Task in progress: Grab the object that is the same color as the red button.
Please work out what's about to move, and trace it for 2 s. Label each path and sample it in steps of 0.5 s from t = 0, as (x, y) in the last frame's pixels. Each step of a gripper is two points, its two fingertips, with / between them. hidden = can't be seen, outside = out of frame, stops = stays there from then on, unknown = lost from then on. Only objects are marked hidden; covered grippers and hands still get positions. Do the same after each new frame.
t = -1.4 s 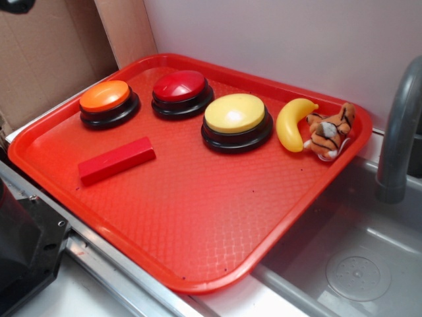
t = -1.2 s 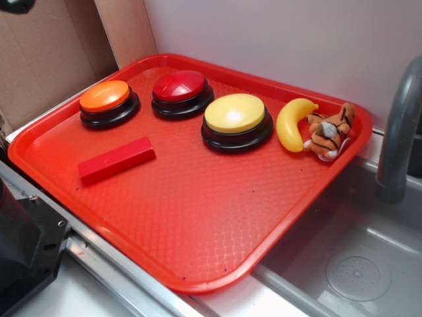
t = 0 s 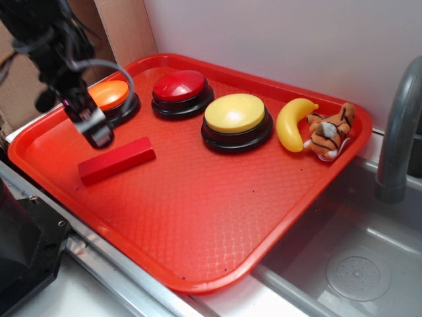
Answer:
red rectangular block: (117, 161) (117, 161) (116, 161) (116, 159) (106, 136)
robot's right gripper: (82, 105)/(104, 132) (107, 135)/(126, 162) (114, 145)/(130, 173) (115, 153)/(127, 171) (106, 132)/(122, 149)

